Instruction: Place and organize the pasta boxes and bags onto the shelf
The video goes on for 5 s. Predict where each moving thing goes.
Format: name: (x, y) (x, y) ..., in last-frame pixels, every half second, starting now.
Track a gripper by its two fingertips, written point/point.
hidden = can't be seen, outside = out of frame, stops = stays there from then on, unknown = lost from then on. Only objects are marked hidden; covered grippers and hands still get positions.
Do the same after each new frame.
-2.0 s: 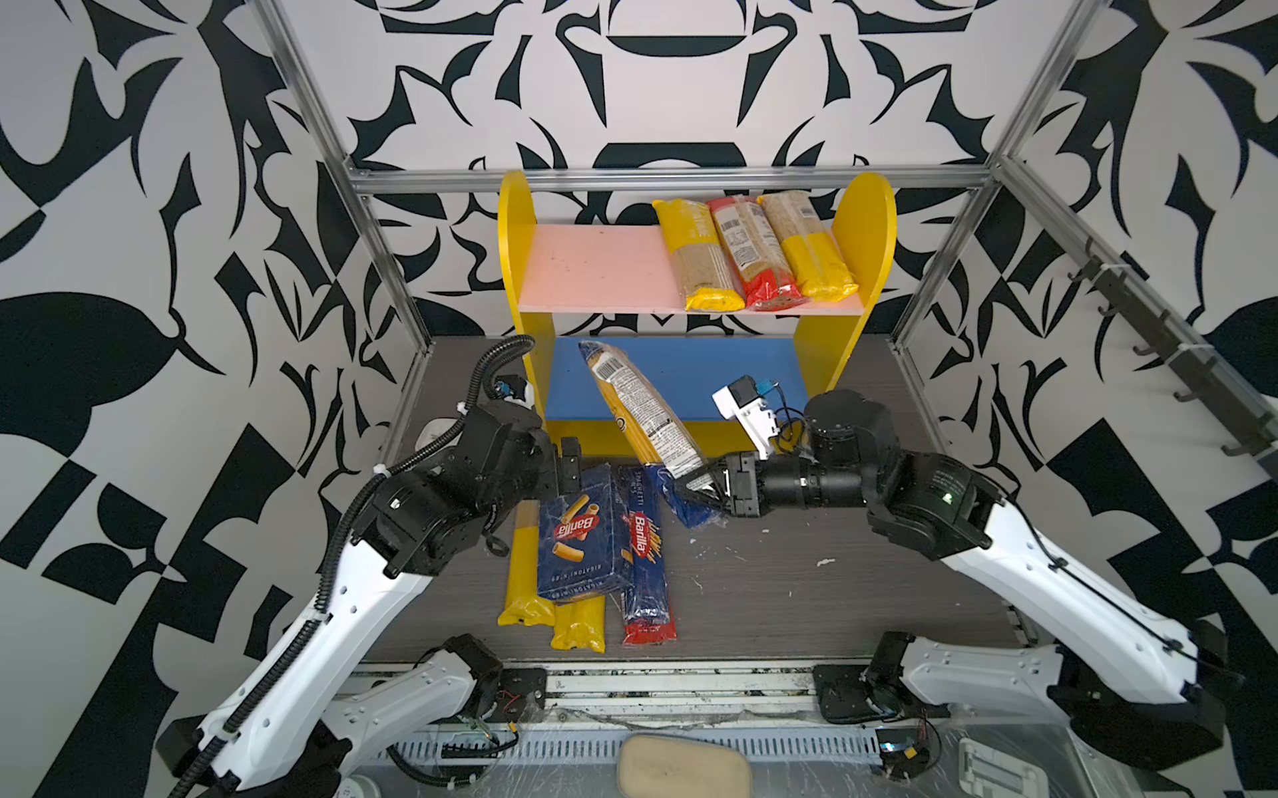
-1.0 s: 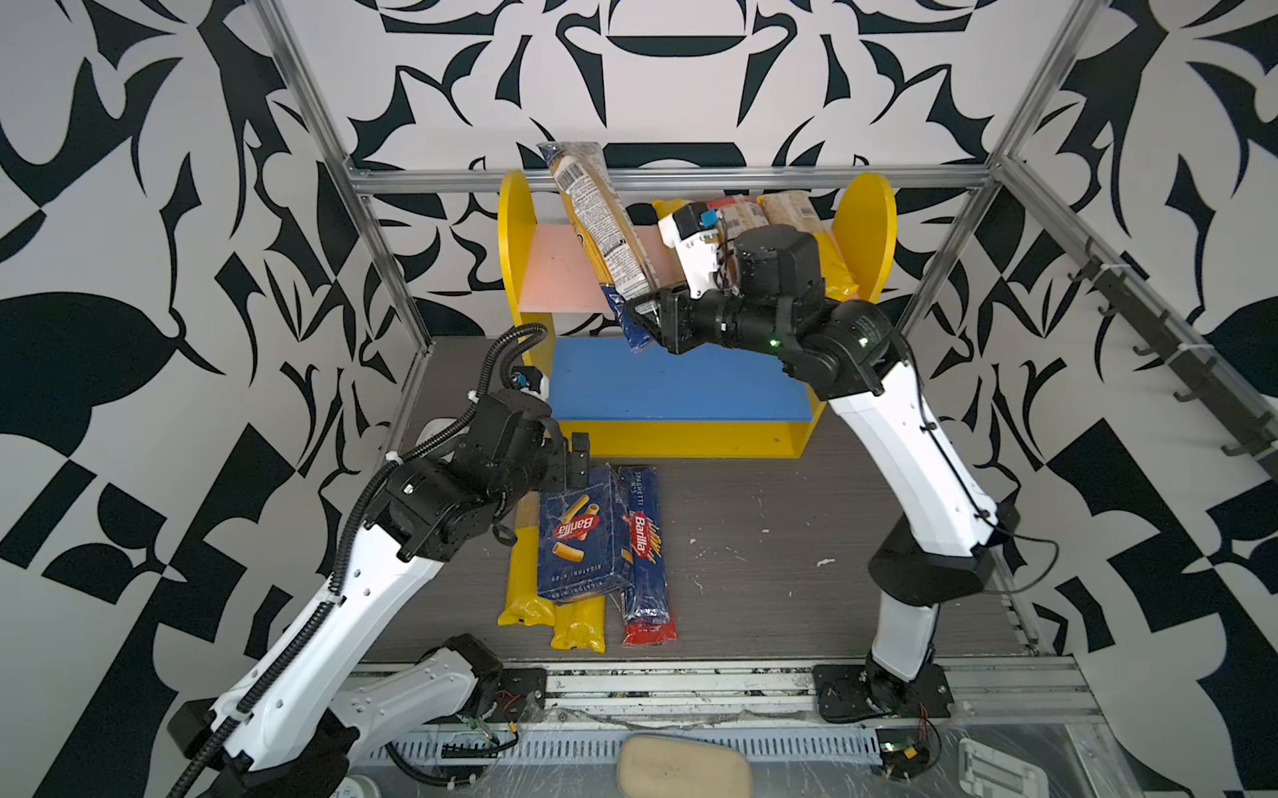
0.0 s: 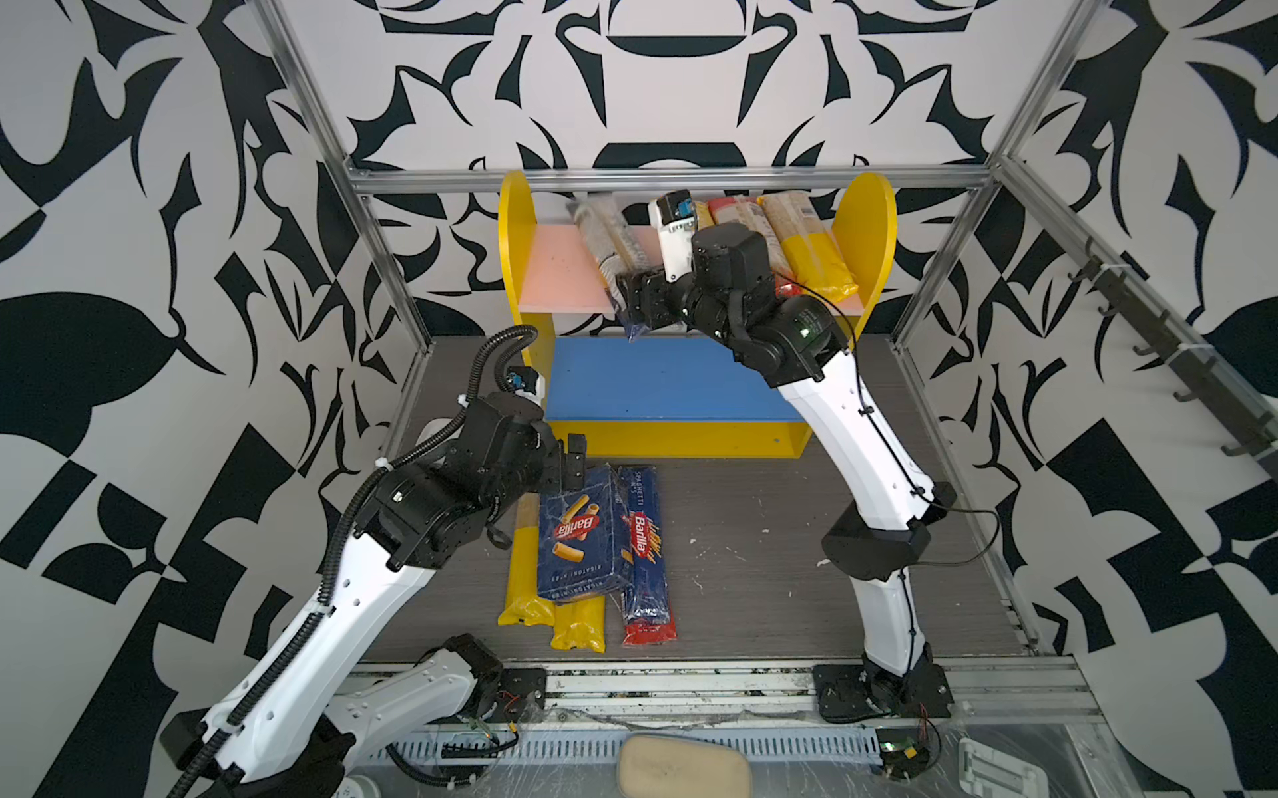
wide blue Barilla pasta box: (579, 533) (579, 533) (579, 533) (579, 533) (579, 533) (579, 533) (577, 533) (577, 533) (583, 531) (592, 523) (620, 515)
robot's left gripper: (520, 439)/(584, 444) (511, 442)/(577, 447) (492, 482)/(556, 481) (509, 510)/(569, 504) (522, 521)/(576, 511) (519, 546)/(575, 533) (520, 555)/(569, 535) (538, 551)/(575, 534) (547, 547)/(581, 531) (560, 537)/(593, 522) (576, 507)/(613, 493)
robot's right gripper: (618, 277)/(666, 263) (621, 248)/(684, 232) (618, 413)/(679, 374) (668, 524)/(722, 502) (662, 564)/(713, 548) (627, 571)/(676, 556) (598, 548)/(641, 543) (586, 551)/(627, 548) (583, 553)/(623, 553) (587, 552)/(622, 554) (621, 544)/(644, 549)

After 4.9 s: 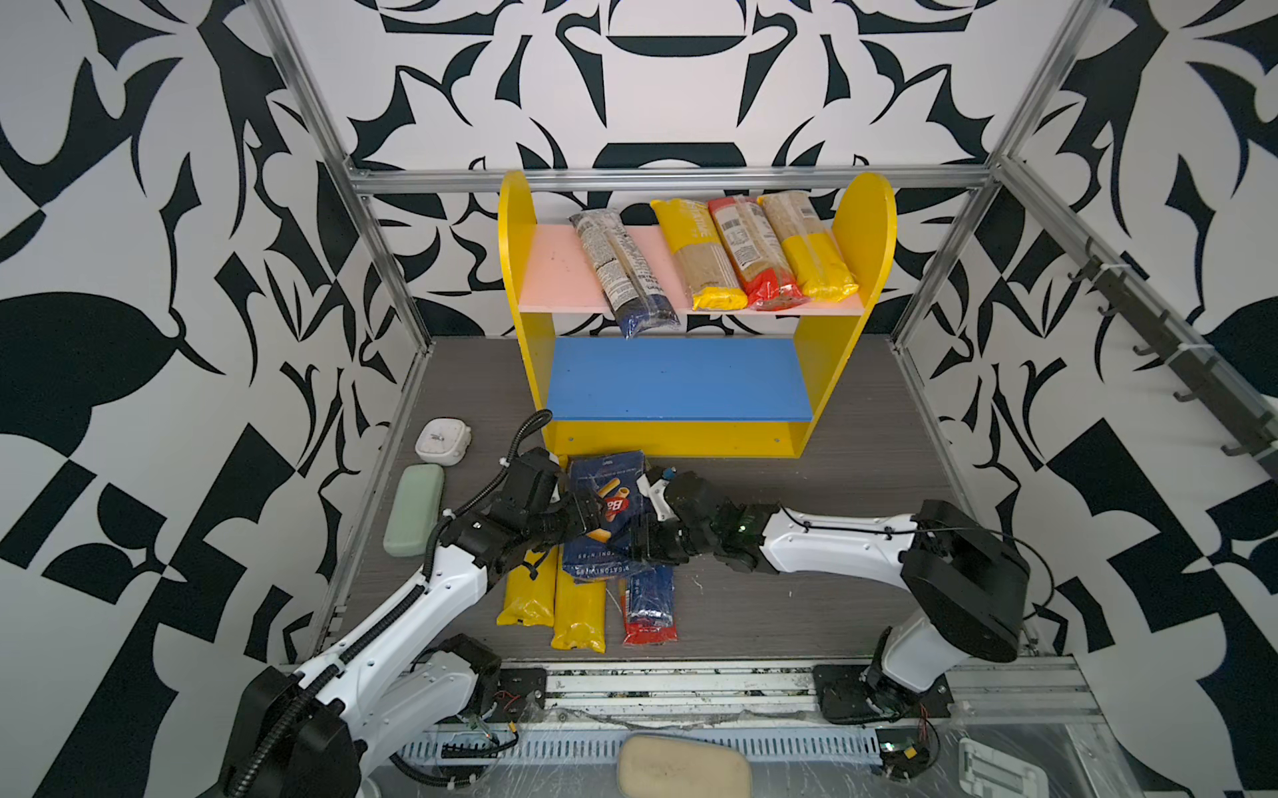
wide blue Barilla pasta box: (605, 515) (681, 515) (685, 516) (711, 521) (727, 523) stops
narrow blue Barilla spaghetti pack: (647, 545) (699, 551) stops
yellow spaghetti bag: (533, 541) (533, 541) (533, 541) (533, 541) (537, 541) (544, 541) (545, 541) (550, 537) (559, 523) (579, 514) (615, 504)
yellow spaghetti bag: (583, 563) (583, 563) (583, 563) (583, 563) (595, 563) (607, 557) stops
robot's left gripper: (572, 520)/(608, 505) (540, 516)/(588, 499) (512, 574)/(565, 550) (504, 592)/(558, 573) (521, 585)/(571, 570) (531, 579)/(584, 563) (516, 593)/(570, 574) (528, 585)/(578, 562) (560, 545)/(573, 541) (574, 575)/(590, 571) (589, 557)/(610, 557)
robot's right gripper: (608, 547)/(631, 550) (681, 545)/(708, 550) (689, 542)/(728, 544) (700, 528)/(739, 526) (720, 518)/(757, 515) (731, 524)/(770, 521) (724, 523)/(765, 521) (732, 520)/(774, 517) (751, 525)/(796, 522) (746, 518)/(791, 513) (738, 505)/(783, 498)

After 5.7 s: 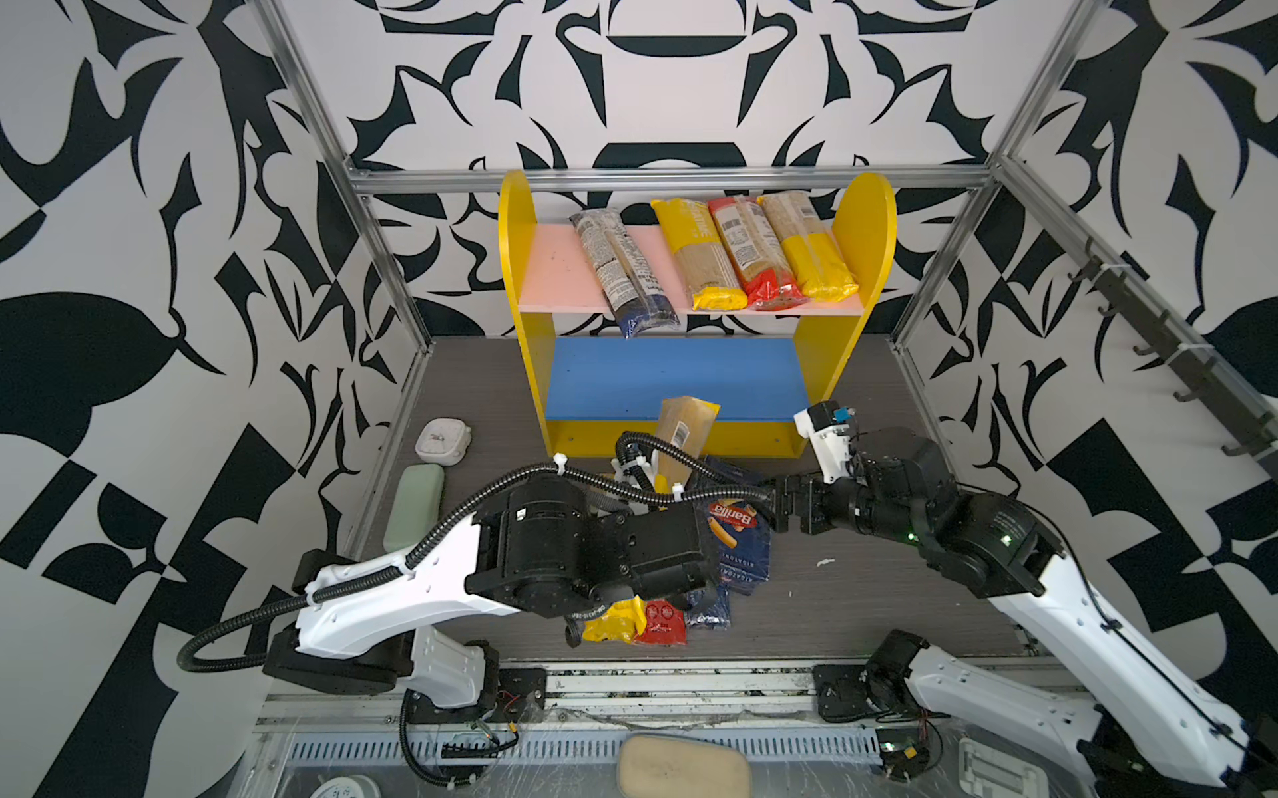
yellow spaghetti bag: (665, 489) (690, 406) (628, 323) (588, 261) (578, 245) (569, 251) (563, 260) stops
robot's left gripper: (638, 532)/(661, 536) (669, 459)/(694, 465) (596, 354)/(620, 360) (573, 288)/(594, 292) (546, 267)/(565, 268) (542, 246)/(593, 249) (589, 255)/(628, 261) (598, 265)/(649, 272) (610, 272)/(653, 276) (626, 265)/(666, 269) (634, 269)/(697, 282)
robot's right gripper: (742, 491)/(786, 482) (751, 485)/(796, 475) (751, 475)/(796, 465) (736, 460)/(784, 450) (724, 451)/(773, 441) (720, 449)/(770, 439) (727, 452)/(777, 442) (744, 456)/(795, 446) stops

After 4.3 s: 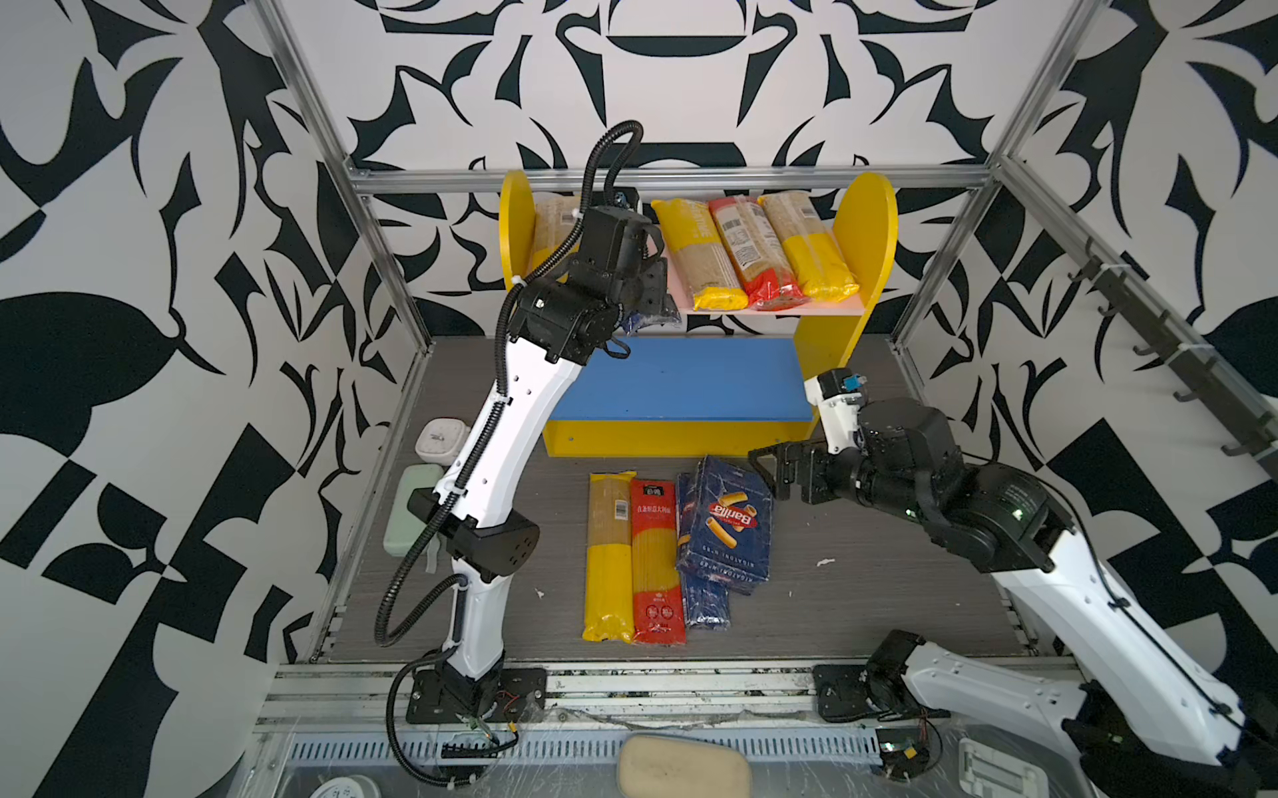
robot's left gripper: (618, 269)/(659, 272) (628, 264)/(681, 270) (646, 277)/(717, 302) (602, 440)/(669, 465) (617, 492)/(675, 509) (644, 478)/(695, 487) (666, 486)/(714, 493) (668, 512)/(701, 515) (680, 510)/(696, 511) (681, 507)/(694, 507) (642, 505)/(689, 508)
robot's right gripper: (749, 457)/(802, 448) (750, 457)/(803, 448) (751, 457)/(803, 448) (754, 529)/(804, 531) (751, 558)/(794, 570) (739, 559)/(779, 576) (735, 543)/(763, 569) (722, 537)/(747, 561) (725, 537)/(747, 558) (725, 537)/(741, 553) (728, 531)/(739, 542)

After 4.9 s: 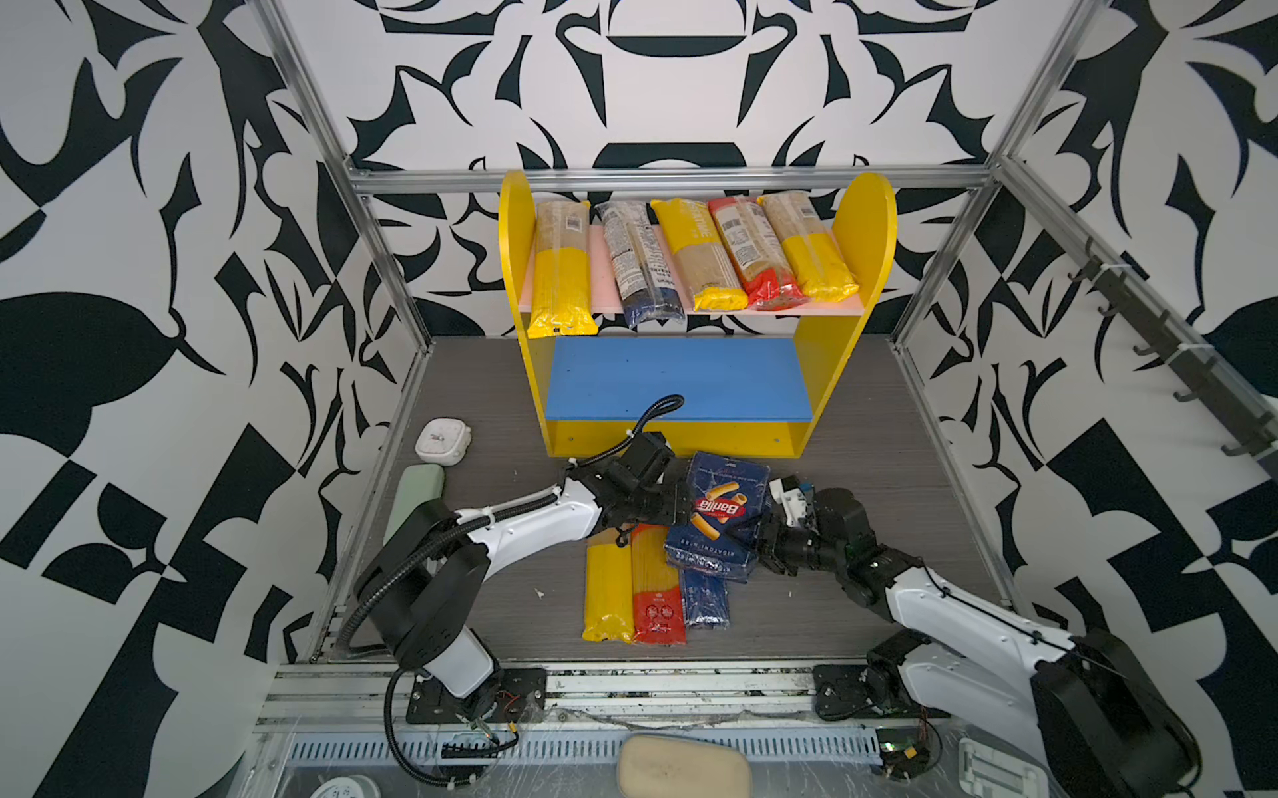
wide blue Barilla pasta box: (717, 515) (707, 493) (697, 471) (682, 446) (649, 411) (616, 375) (600, 363) stops
robot's left gripper: (655, 505)/(695, 507) (601, 492)/(654, 495) (540, 511)/(600, 513) (509, 515)/(572, 515) (503, 504)/(567, 503) (497, 502)/(561, 501) (495, 499)/(560, 499) (496, 497)/(561, 498) (509, 506)/(572, 509) (540, 511)/(598, 516) (553, 518)/(607, 520)
robot's right gripper: (726, 531)/(737, 542) (732, 533)/(743, 544) (728, 494)/(739, 503) (690, 459)/(702, 468) (658, 408)/(670, 416) (625, 373)/(635, 381) (600, 369)/(624, 384) (641, 367)/(669, 384) (645, 431)/(680, 442) (666, 515)/(715, 508) (686, 578)/(739, 569)

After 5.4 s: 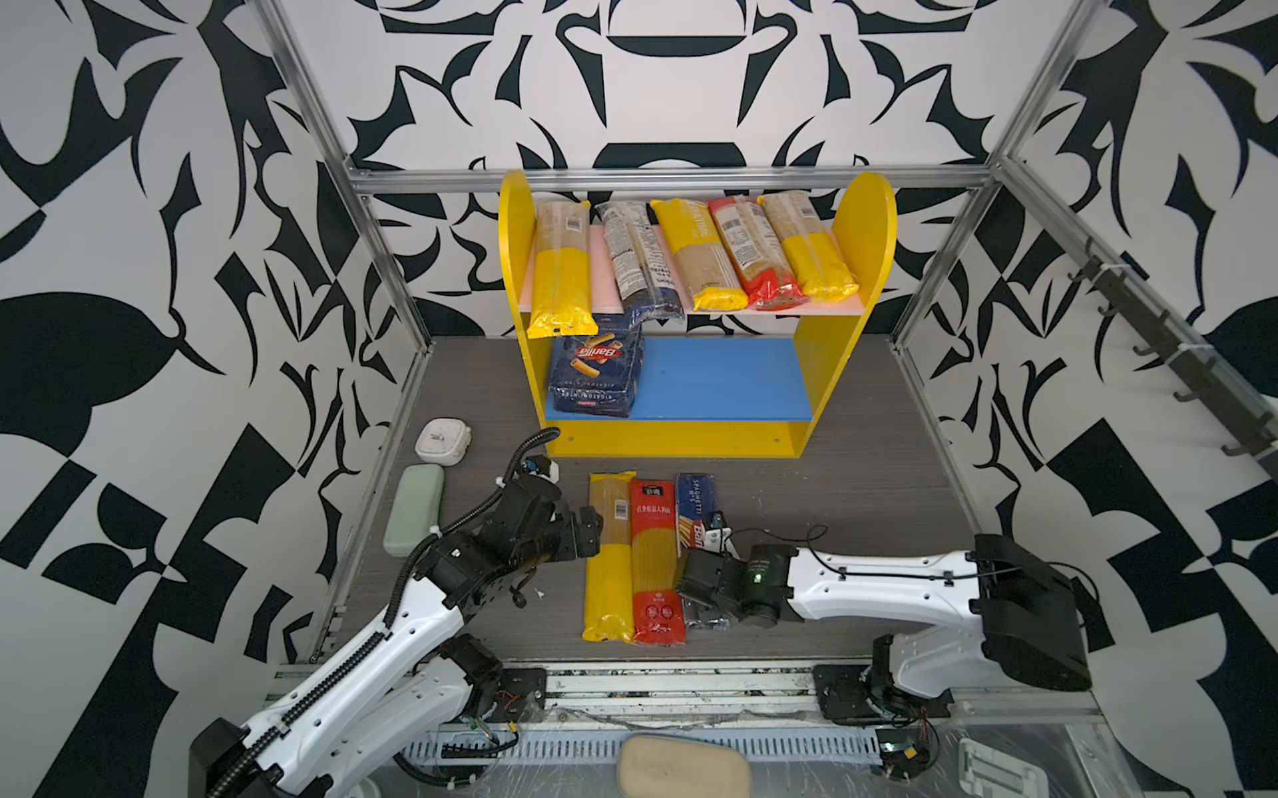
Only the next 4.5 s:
narrow blue Barilla spaghetti pack: (701, 551) (707, 551) (713, 552) (719, 553) (728, 544) (732, 526) (725, 484) (710, 438) (694, 411) (678, 384)
robot's left gripper: (549, 526)/(601, 521) (549, 525)/(601, 519) (546, 527)/(598, 518) (539, 529)/(591, 519) (531, 528)/(585, 518) (526, 523)/(581, 512) (529, 511)/(584, 501) (530, 496)/(586, 488) stops
robot's right gripper: (691, 592)/(739, 584) (682, 602)/(729, 594) (694, 601)/(722, 597) (719, 601)/(744, 598) (732, 595)/(755, 592) (738, 581)/(760, 578) (727, 531)/(750, 525) (704, 465)/(726, 461) (681, 428)/(701, 426) (662, 409)/(685, 408)

